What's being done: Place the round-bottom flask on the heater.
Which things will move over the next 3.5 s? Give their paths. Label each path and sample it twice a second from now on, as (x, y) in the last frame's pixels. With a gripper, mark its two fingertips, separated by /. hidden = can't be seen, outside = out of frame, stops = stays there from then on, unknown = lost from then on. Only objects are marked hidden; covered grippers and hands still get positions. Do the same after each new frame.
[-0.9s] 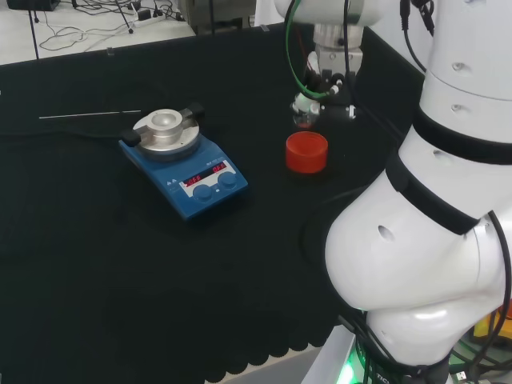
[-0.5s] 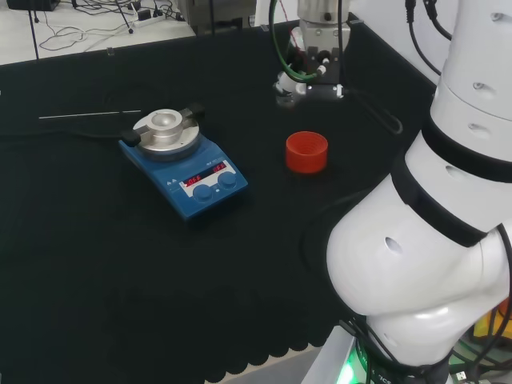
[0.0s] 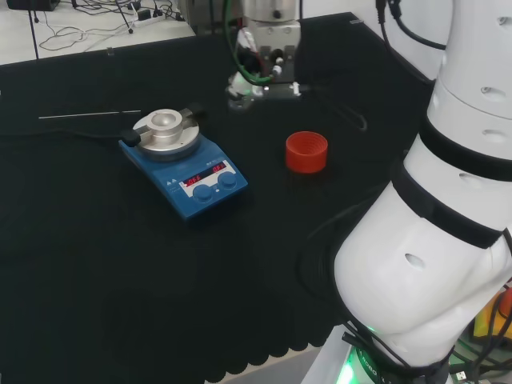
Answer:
clear glass round-bottom flask: (238, 98) (211, 85) (177, 93) (166, 110) (164, 113) stops
robot gripper: (229, 90)/(245, 95) (201, 77)/(217, 82) (166, 85)/(182, 89) (155, 102)/(171, 106) (153, 104)/(169, 108) (153, 103)/(170, 107) (155, 100)/(171, 105) (157, 98)/(172, 103)

